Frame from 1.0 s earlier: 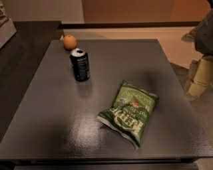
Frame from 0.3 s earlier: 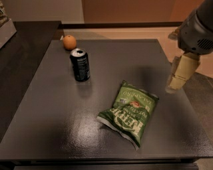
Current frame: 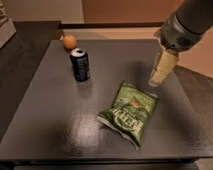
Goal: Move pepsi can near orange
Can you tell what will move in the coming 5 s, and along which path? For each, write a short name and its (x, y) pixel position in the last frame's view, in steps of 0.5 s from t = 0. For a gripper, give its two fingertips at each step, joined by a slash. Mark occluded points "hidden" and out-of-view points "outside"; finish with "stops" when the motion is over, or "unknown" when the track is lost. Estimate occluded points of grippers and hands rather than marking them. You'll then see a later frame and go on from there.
dark blue pepsi can: (80, 65) (80, 65) (80, 65) (80, 65) (80, 65) (80, 65) (80, 65) (82, 61) (84, 58) (85, 47) (84, 41)
robot gripper with beige fingers: (153, 84)/(155, 35) (135, 79)/(141, 35) (118, 76)/(127, 38) (104, 75)/(114, 40) (93, 76)/(102, 43) (84, 78)/(91, 45) (78, 78)/(83, 47) (78, 70)/(83, 49) (79, 61)/(83, 50) (80, 50)/(84, 40) (79, 44)/(83, 34)

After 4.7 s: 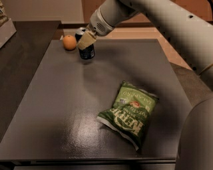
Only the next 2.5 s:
dark blue pepsi can: (85, 44) (84, 39) (83, 39) (83, 41) stops
robot gripper with beige fingers: (80, 47)/(84, 37) (79, 42)/(83, 33) (78, 42)/(82, 33) (78, 43)/(82, 34) (77, 44)/(81, 36) (76, 45)/(81, 36)

